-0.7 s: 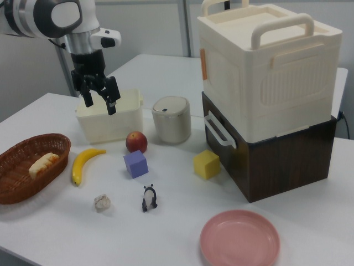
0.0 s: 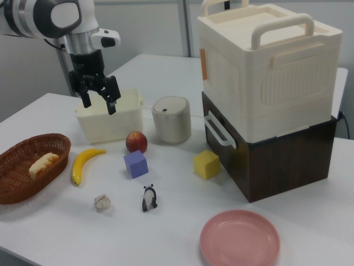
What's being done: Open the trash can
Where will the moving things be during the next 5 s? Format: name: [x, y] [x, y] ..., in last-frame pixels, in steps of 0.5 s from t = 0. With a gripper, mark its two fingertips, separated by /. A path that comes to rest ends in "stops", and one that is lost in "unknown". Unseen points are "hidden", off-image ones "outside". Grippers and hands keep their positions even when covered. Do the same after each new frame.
gripper: [113, 113]/[91, 107] [115, 115]/[93, 109] [113, 116]/[91, 111] [116, 111]/[103, 108] [114, 111]/[114, 111] [130, 101]/[129, 101] [161, 94]/[161, 94] [167, 94]/[167, 94] [167, 96]/[167, 96] [168, 106]/[168, 106] [167, 109]/[167, 109]

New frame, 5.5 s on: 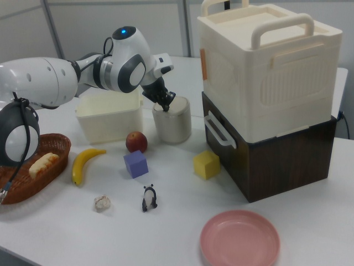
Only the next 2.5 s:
small beige trash can: [172, 119] [172, 116] [172, 113] stops
gripper: [169, 110]/[168, 110] [169, 110]/[169, 110] [163, 82]/[163, 82] [139, 84]/[139, 84] [119, 108]/[109, 106] [122, 105]/[99, 100]

